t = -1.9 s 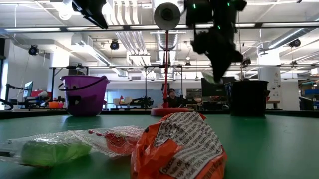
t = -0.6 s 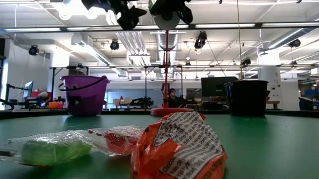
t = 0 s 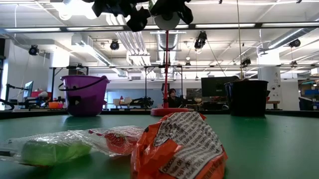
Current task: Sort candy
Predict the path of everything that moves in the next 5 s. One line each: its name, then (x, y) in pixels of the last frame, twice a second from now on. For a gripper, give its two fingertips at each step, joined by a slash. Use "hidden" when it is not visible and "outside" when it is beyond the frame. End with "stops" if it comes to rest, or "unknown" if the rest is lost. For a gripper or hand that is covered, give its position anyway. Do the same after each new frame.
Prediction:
robot's left gripper: (154, 12)/(150, 1) (154, 9)/(152, 5) (153, 7)/(153, 6) (124, 6)/(124, 6) outside outside outside outside outside outside outside
robot's right gripper: (152, 14)/(152, 14) (152, 15)/(152, 15) (150, 13)/(152, 15) (149, 8)/(154, 18) (152, 13)/(157, 22) (153, 14)/(157, 23) (165, 9)/(168, 20) outside (187, 29)/(179, 46) (198, 30)/(168, 54) (229, 62)/(183, 85)

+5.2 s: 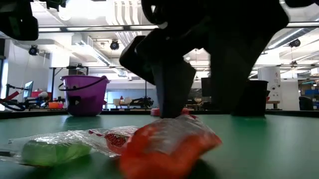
orange candy packet: (167, 147) (145, 135) (166, 127) (213, 82) (207, 52) (223, 55) (233, 59) hidden hidden hidden hidden
red candy in clear wrapper: (123, 141) hidden (132, 136) stops
robot's left gripper: outside outside outside (10, 15)/outside (45, 33)/(41, 21) (55, 37)/(52, 27) (71, 45)/(70, 39) (65, 47)/(64, 41) (70, 49)/(69, 44) stops
robot's right gripper: (227, 104)/(179, 119) (204, 125)/(168, 131) (196, 134)/(194, 134) (236, 82)/(235, 83) (217, 54)/(217, 54) (227, 56)/(227, 56) (239, 61)/(240, 61) (247, 64)/(251, 63) (254, 46)/(257, 48) (313, 53)/(312, 55) (301, 65)/(299, 70)

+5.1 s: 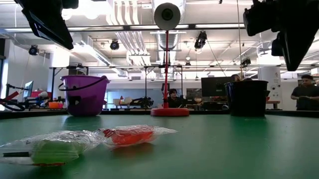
robot's left gripper: (71, 48)/(70, 43) (70, 48)/(70, 43) (72, 46)/(71, 41) (75, 43)/(74, 38) (75, 42)/(75, 36) (78, 40)/(78, 33) (78, 40)/(78, 34) (78, 40)/(78, 34) (79, 40)/(78, 34) (89, 33)/(87, 20) (109, 64)/(111, 46)
robot's right gripper: (298, 64)/(296, 70) outside/(315, 57) outside outside outside (297, 55)/(297, 55) (257, 50)/(257, 50) (245, 55)/(246, 55) (243, 59)/(248, 60) (236, 57)/(243, 60) (235, 56)/(242, 60)

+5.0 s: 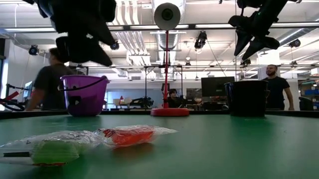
red candy in clear wrapper: (132, 136) (138, 137) (145, 138) (158, 140) (152, 127) (106, 77) (57, 27) hidden hidden hidden hidden
robot's left gripper: (109, 64)/(111, 46) (117, 95)/(120, 79) (125, 139)/(130, 133) (143, 145)/(147, 142) (147, 136)/(147, 136) (104, 86)/(104, 86) outside outside outside outside outside
robot's right gripper: (235, 56)/(242, 60) (235, 56)/(242, 60) (234, 54)/(241, 59) (234, 50)/(241, 56) (235, 47)/(242, 53) (235, 48)/(242, 53) (237, 48)/(243, 54) (240, 50)/(247, 55) (247, 31)/(253, 40) (268, 22)/(278, 33) outside

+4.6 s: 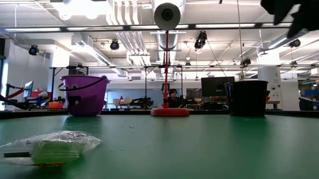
robot's right gripper: (277, 26)/(289, 37) outside outside outside outside outside outside outside outside outside outside

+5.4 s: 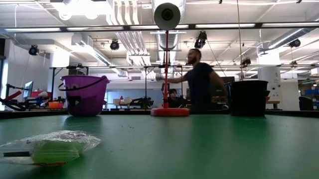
robot's right gripper: outside outside outside outside outside outside outside outside outside outside (95, 5)/(111, 19)

